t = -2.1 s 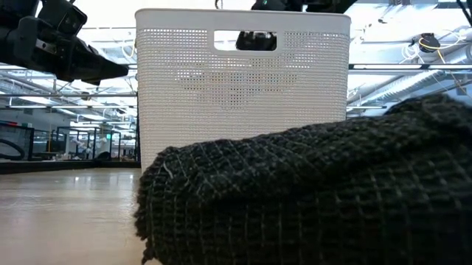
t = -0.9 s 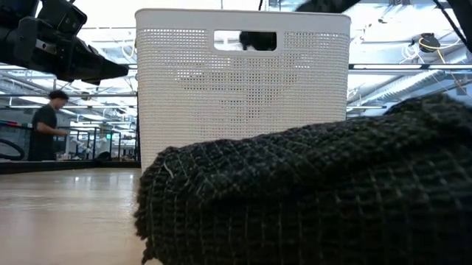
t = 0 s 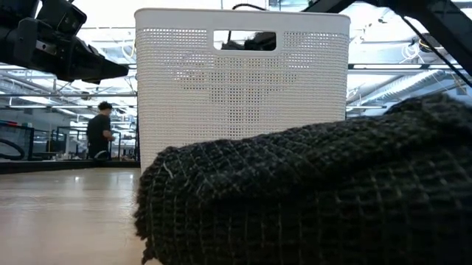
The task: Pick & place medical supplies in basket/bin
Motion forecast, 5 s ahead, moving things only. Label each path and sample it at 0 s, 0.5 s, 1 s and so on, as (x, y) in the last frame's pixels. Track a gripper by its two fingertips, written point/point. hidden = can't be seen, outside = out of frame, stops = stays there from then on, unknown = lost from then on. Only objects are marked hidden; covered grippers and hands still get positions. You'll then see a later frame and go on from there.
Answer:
robot's left gripper: (128, 71)/(128, 71) (128, 71)/(127, 71) (128, 72)/(127, 71) (127, 75)/(126, 75) (127, 75)/(126, 75) (127, 75)/(126, 75) (127, 75)/(126, 75) (127, 75)/(126, 75) (115, 58)/(114, 57) outside outside
robot's right gripper: (225, 163)/(226, 162) (225, 172)/(226, 171) (231, 107)/(234, 112) outside outside (378, 7)/(377, 7) (367, 43)/(367, 43) (371, 59)/(371, 59) (370, 61)/(370, 61) (372, 43)/(372, 43) (373, 43)/(373, 43)

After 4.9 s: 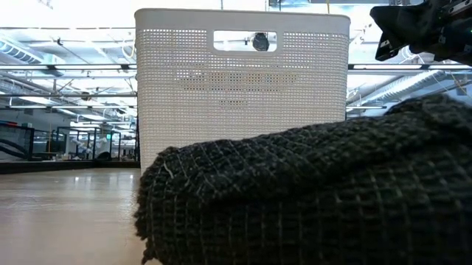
dark green bandage roll: (323, 193) (323, 193) (323, 193) (312, 194) (302, 194) hidden hidden hidden hidden hidden (212, 12)
robot's left gripper: outside outside (278, 98)/outside (296, 199)/(156, 158) (269, 195)/(195, 174) (255, 33)/(238, 13) outside outside (124, 12)/(123, 9) (132, 32)/(133, 28) (214, 25)/(215, 23)
robot's right gripper: (372, 44)/(372, 44) (372, 45)/(372, 45) (372, 45)/(372, 45) (372, 46)/(372, 46) (371, 47)/(371, 47) (371, 48)/(371, 48) (371, 49)/(371, 50) (371, 49)/(371, 49) (370, 59)/(370, 59) (369, 59)/(369, 59) (370, 53)/(370, 53)

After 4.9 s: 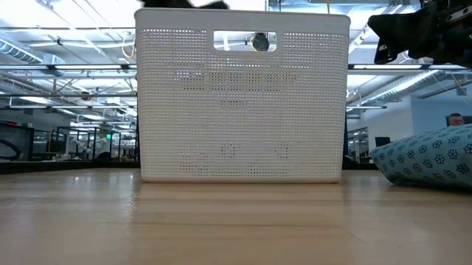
robot's left gripper: (195, 18)/(197, 16) (247, 85)/(248, 84) (233, 109)/(235, 108) (225, 141)/(226, 141) (228, 139)/(229, 139) (245, 112)/(248, 111) (221, 30)/(216, 24) (149, 21)/(149, 21) (126, 45)/(126, 45) (123, 62)/(123, 62) (114, 50)/(114, 50)
robot's right gripper: (370, 53)/(370, 53) (369, 59)/(369, 59) (364, 74)/(364, 74) (362, 76)/(362, 76) (362, 69)/(362, 69) (362, 70)/(362, 70) (362, 70)/(362, 70) (365, 60)/(365, 60) (366, 62)/(366, 62) stops

